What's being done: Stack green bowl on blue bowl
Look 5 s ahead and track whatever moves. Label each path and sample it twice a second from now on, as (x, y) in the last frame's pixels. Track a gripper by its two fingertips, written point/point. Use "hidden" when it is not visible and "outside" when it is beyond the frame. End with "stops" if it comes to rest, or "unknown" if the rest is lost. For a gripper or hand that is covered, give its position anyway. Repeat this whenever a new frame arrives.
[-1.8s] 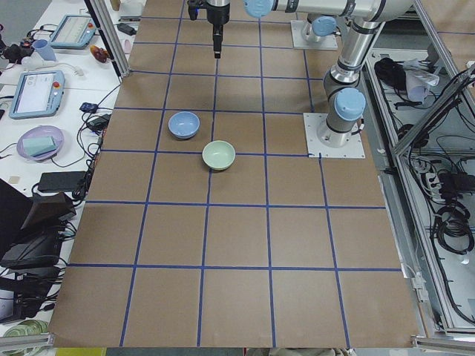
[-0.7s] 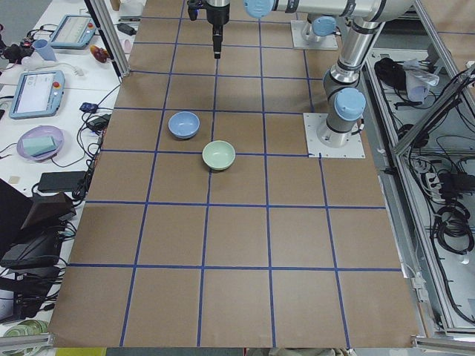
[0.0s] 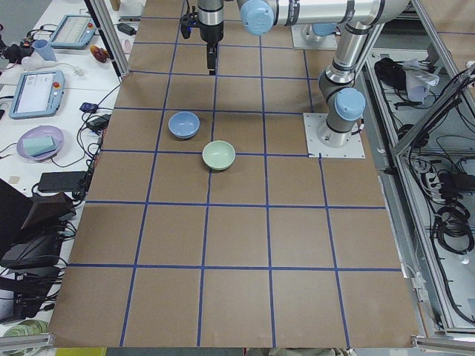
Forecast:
black robot gripper: (212, 75)/(212, 67) (211, 107)/(212, 99) (210, 139)/(211, 130) (212, 162)/(213, 152) (215, 175)/(215, 164) (217, 177)/(217, 167) (217, 178)/(217, 168) (217, 180)/(217, 169) (217, 179)/(217, 171) (217, 177)/(217, 173) (217, 178)/(217, 175)

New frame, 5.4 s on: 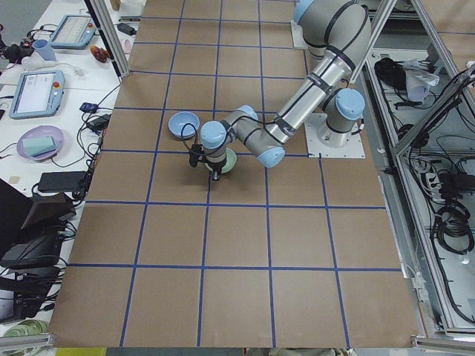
green bowl: (220, 160) (213, 148) (205, 136) (196, 127) (187, 119) (181, 114) (180, 115) (181, 120) (183, 124) stops
black robot gripper: (217, 179)/(217, 177) (208, 169)/(208, 166) (199, 159)/(200, 156) (193, 151)/(193, 148) (186, 142)/(186, 139) (181, 137)/(181, 134) (180, 137)/(180, 134) (180, 139)/(180, 135) (180, 141)/(180, 136) (180, 140)/(180, 133) (185, 127)/(186, 119)

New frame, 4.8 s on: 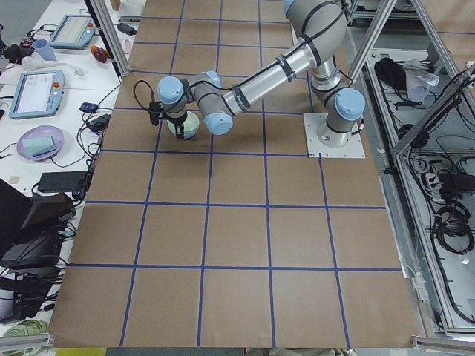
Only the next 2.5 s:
black robot gripper: (180, 139)/(180, 131) (191, 114)/(191, 106) (202, 90)/(202, 82) (210, 74)/(210, 66) (214, 64)/(214, 58) (218, 56)/(218, 50)

